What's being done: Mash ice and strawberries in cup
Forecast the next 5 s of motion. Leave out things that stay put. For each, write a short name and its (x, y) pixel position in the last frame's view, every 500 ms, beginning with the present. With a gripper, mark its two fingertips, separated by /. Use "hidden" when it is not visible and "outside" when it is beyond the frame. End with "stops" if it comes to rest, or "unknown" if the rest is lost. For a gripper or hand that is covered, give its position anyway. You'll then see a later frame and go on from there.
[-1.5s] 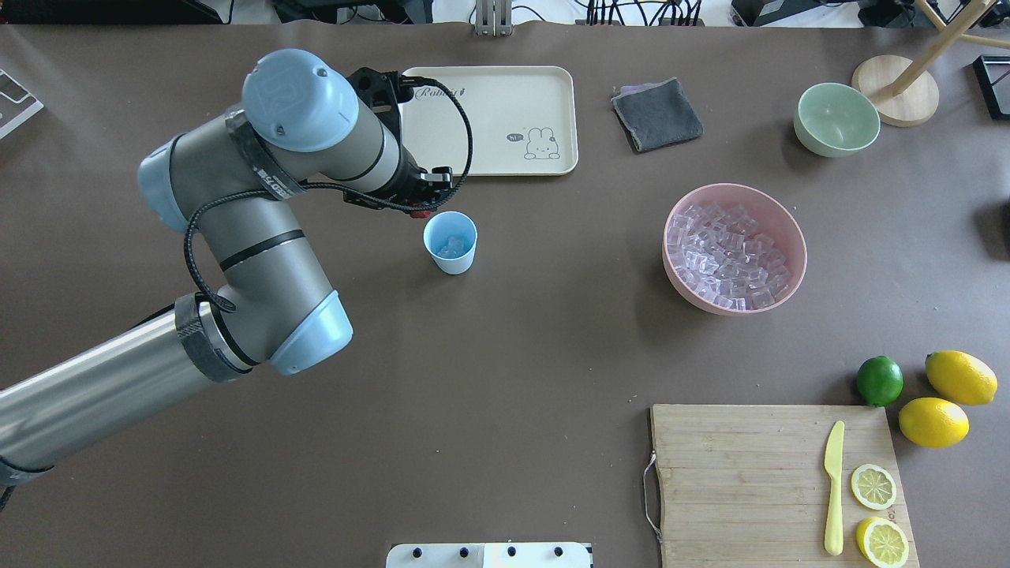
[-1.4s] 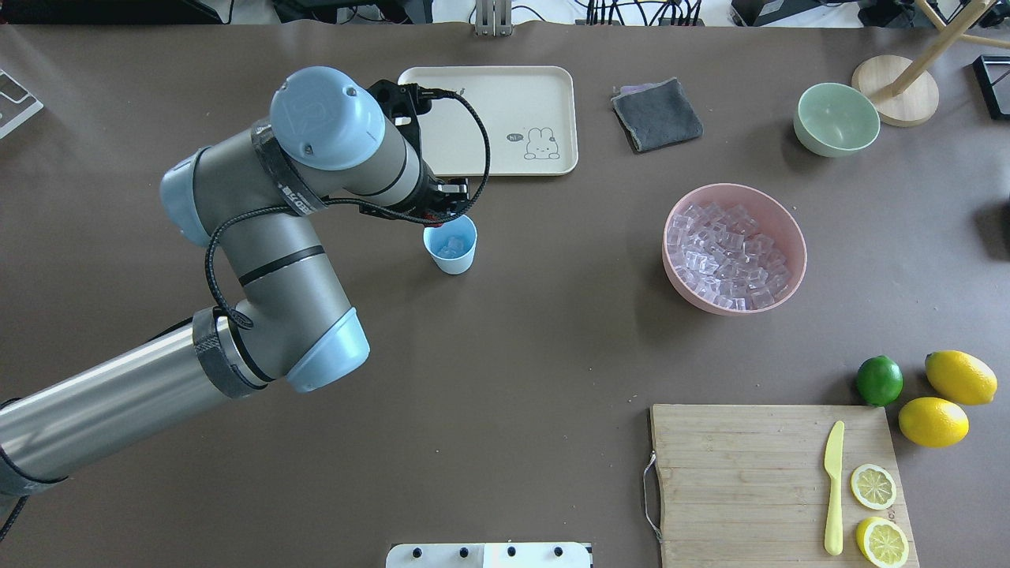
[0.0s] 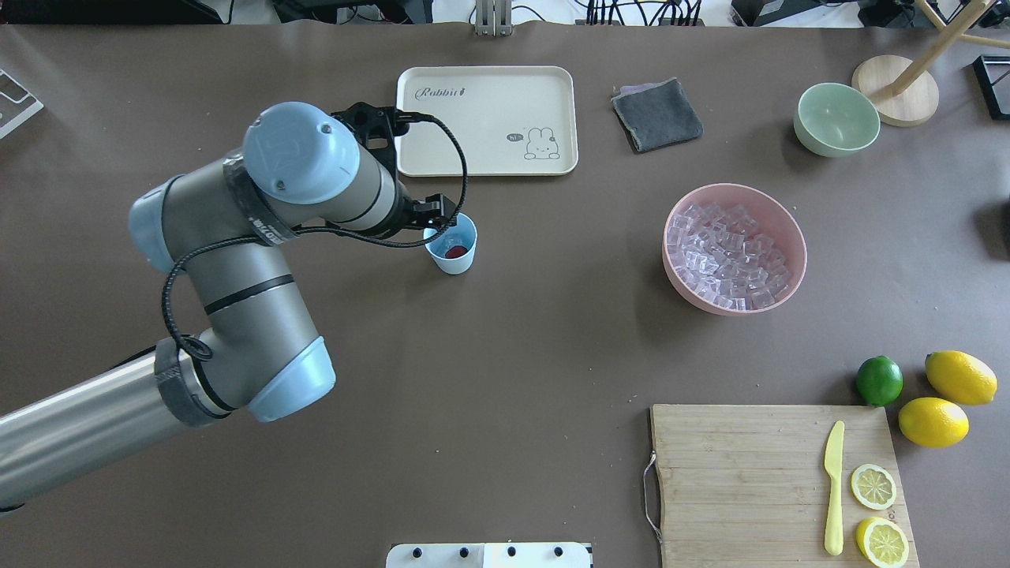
steel muddler with black tip: hidden hidden hidden hidden hidden hidden hidden hidden hidden (41, 195) (182, 175)
robot's left gripper: (378, 230)/(439, 226) (187, 217)/(248, 218) outside/(42, 241) outside outside outside outside outside outside (44, 159)/(59, 165) (214, 73)/(231, 77)

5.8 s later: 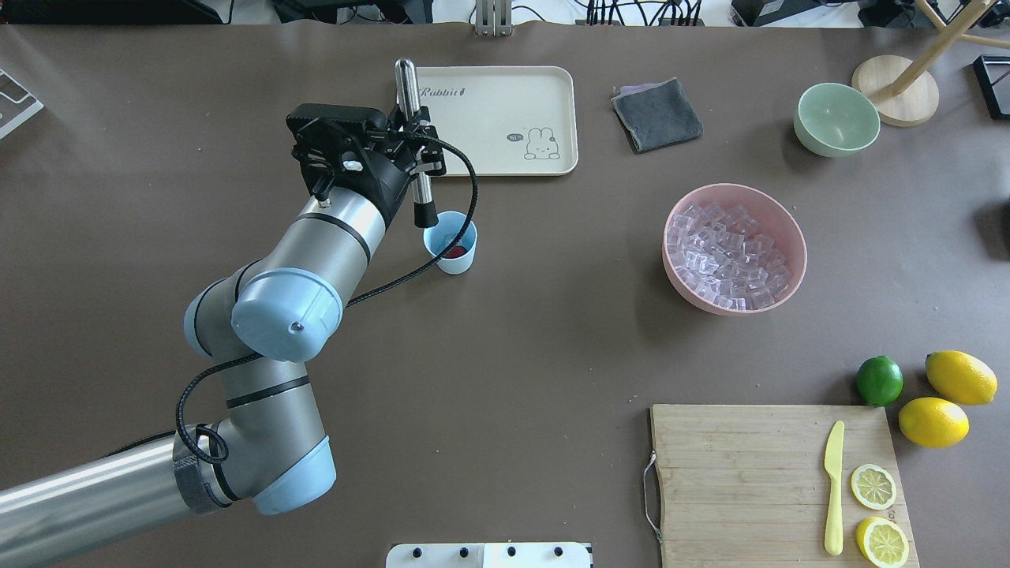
steel muddler with black tip: (415, 142) (425, 158) (433, 154) (421, 152) (418, 168) (430, 171) (436, 175) (438, 169) (440, 163) (442, 159) (437, 178)
robot's left gripper: (404, 111)/(424, 113) (413, 127)/(434, 129) (419, 123)/(441, 124) (405, 122)/(426, 123) (402, 136)/(424, 136) (417, 138)/(440, 139) (423, 142)/(445, 142) (424, 154)/(444, 154) (427, 159)/(447, 159) (431, 125)/(453, 126) (431, 153)/(452, 153)

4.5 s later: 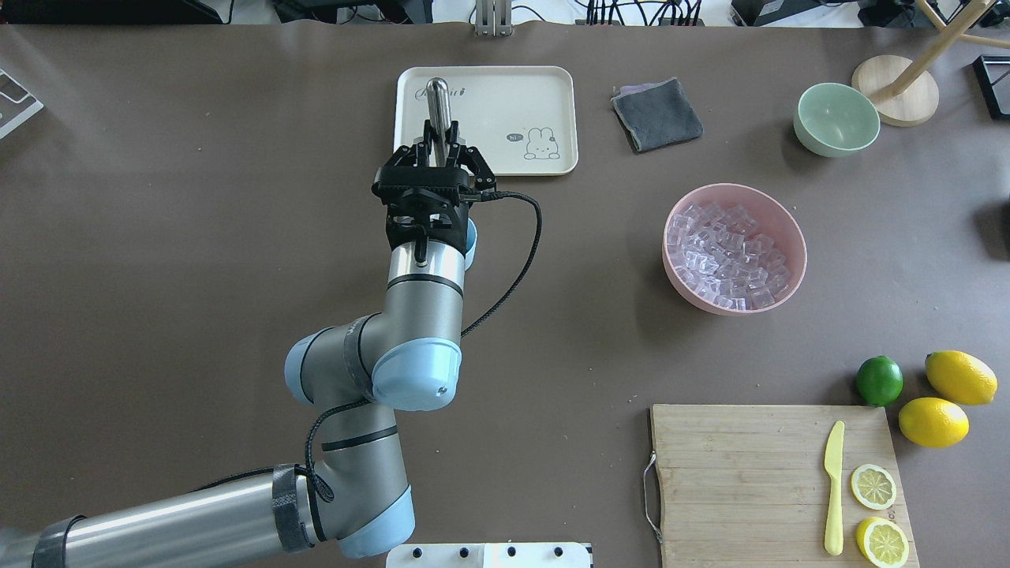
steel muddler with black tip: (442, 158) (438, 177) (433, 196) (409, 168) (381, 131) (221, 104) (58, 169) hidden hidden hidden hidden
robot's left gripper: (431, 126)/(453, 126) (431, 151)/(452, 151) (419, 170)/(439, 171) (424, 127)/(445, 128) (396, 91)/(417, 91) (217, 68)/(234, 66) (35, 179)/(51, 179) outside outside outside outside

